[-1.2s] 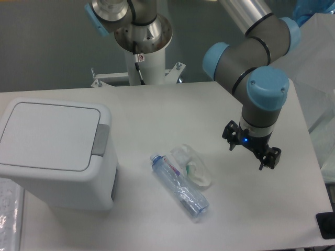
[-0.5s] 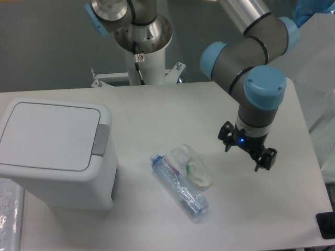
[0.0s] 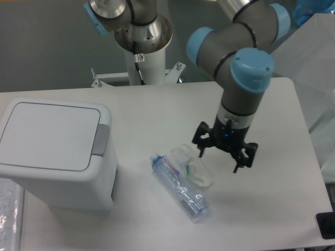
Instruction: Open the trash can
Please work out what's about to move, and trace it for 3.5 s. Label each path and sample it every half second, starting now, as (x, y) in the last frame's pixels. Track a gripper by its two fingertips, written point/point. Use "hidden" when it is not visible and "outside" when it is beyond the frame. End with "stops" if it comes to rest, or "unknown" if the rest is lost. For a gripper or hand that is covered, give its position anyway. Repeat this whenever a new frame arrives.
white trash can lid: (49, 136) (49, 136) (49, 136) (49, 136) (49, 136) (23, 114) (11, 113) (6, 118)
gripper: (236, 169)/(205, 155) (197, 164)/(161, 149) (152, 157)/(116, 137) (130, 162)/(95, 143) (134, 163)/(99, 144) (137, 163)/(102, 145) (137, 163)/(102, 145) (176, 168)/(139, 154)

